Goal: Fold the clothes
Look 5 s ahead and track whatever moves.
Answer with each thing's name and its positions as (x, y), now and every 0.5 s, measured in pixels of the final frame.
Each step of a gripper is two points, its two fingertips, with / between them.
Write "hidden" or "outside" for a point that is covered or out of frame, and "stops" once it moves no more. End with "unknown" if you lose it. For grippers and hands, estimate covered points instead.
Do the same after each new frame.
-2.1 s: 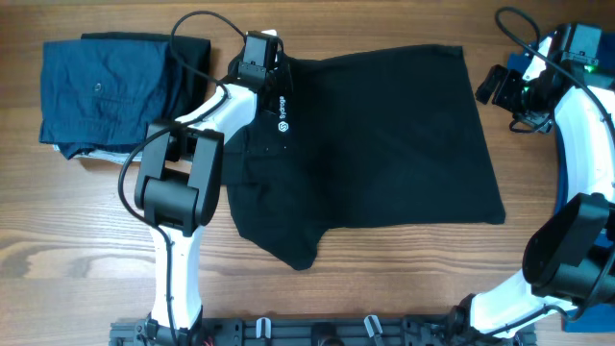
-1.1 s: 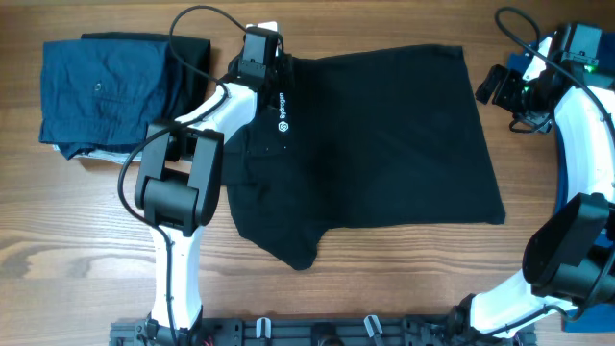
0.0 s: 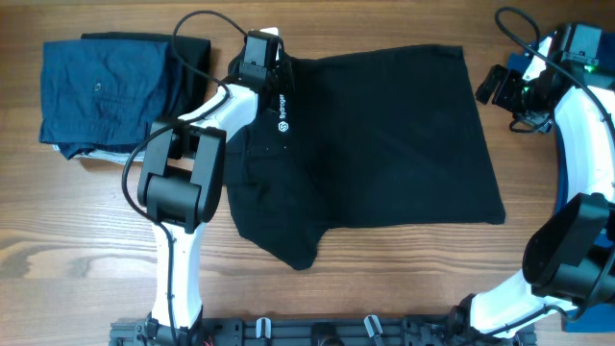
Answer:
robot's left gripper: (285, 70)/(285, 70) (288, 45)/(288, 45) (292, 27)/(292, 27) (264, 19)/(299, 17) (253, 34)/(253, 34) (270, 58)/(270, 58) (282, 57)/(282, 57) (281, 62)/(281, 62) (283, 50)/(283, 50) (285, 37)/(285, 37) (285, 27)/(285, 27)

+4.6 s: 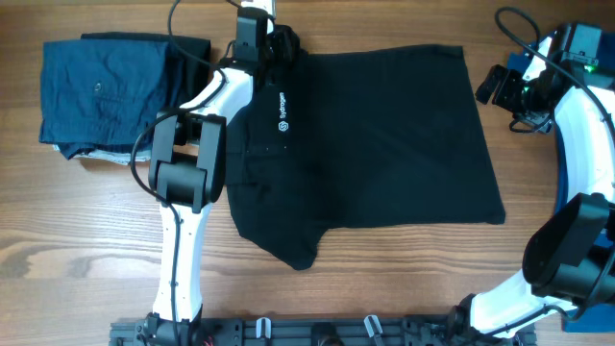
robot's left gripper: (286, 33)/(286, 33) (280, 28)/(280, 28) (238, 55)/(238, 55) (216, 48)/(219, 48) (184, 139)/(213, 131) (253, 220)/(254, 220) (265, 254)/(269, 253) (250, 255)/(276, 246) (252, 247)/(275, 237) (256, 251)/(266, 246) (255, 251)/(275, 241)

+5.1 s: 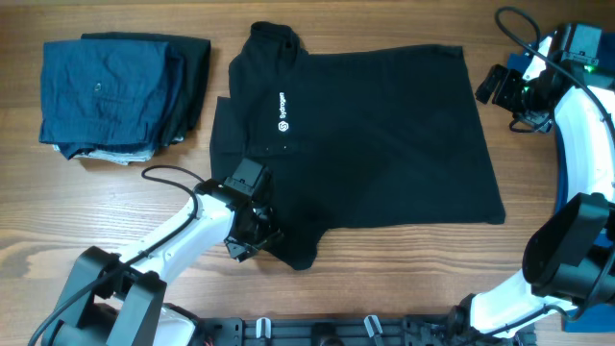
black polo shirt with white logo: (351, 141) (351, 141) (351, 141) (351, 141) (352, 138) (353, 135) (354, 133) stops
robot's left gripper: (257, 251)/(280, 238) (269, 255)/(285, 240) (279, 260)/(288, 251) (282, 252)/(282, 251) (277, 221)/(277, 221) (282, 202)/(282, 202) (283, 195)/(283, 195) (292, 155)/(294, 155) (268, 145)/(302, 137) (267, 179)/(288, 181) (288, 190)/(308, 199)

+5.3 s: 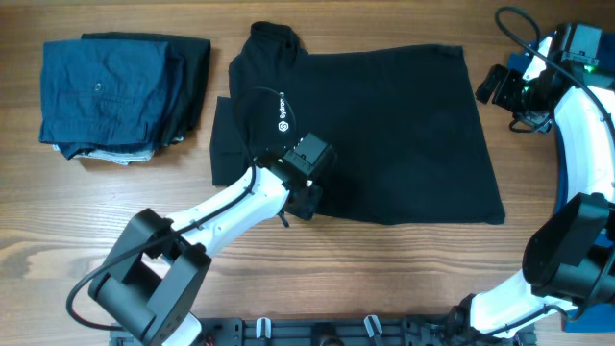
robot's left gripper: (287, 194)/(307, 204) (288, 189)/(309, 199) (287, 194)/(302, 201) (290, 190)/(293, 191) (291, 191)/(291, 191) (280, 166)/(295, 172) (280, 143)/(297, 147) (283, 157)/(300, 162) (286, 161)/(298, 164) stops
robot's right gripper: (480, 92)/(521, 111) (480, 92)/(521, 111) (480, 92)/(521, 111) (480, 92)/(521, 111) (480, 92)/(521, 111) (472, 100)/(512, 120) (463, 118)/(503, 139) (460, 134)/(500, 155) (458, 165)/(499, 187) (480, 184)/(520, 212) (474, 193)/(508, 224)

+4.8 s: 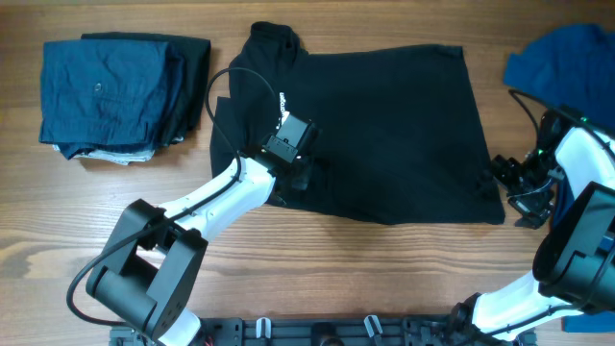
black polo shirt with white logo: (356, 131) (355, 131) (354, 131) (354, 131) (354, 131) (352, 128) (351, 125) (350, 122) stops
robot's left gripper: (287, 162)/(295, 165) (287, 162)/(295, 165) (285, 165)/(286, 166) (277, 161)/(293, 164) (283, 164)/(294, 167) (278, 161)/(278, 161) (251, 142)/(251, 142) (242, 131)/(244, 131) (231, 134)/(250, 136) (249, 151)/(264, 151) (255, 160)/(256, 160)
robot's right gripper: (480, 191)/(516, 222) (477, 197)/(501, 220) (487, 203)/(488, 203) (487, 202)/(489, 204) (485, 201)/(489, 205) (487, 202)/(487, 203) (492, 198)/(493, 199) (497, 165)/(498, 166) (489, 157)/(490, 157) stops

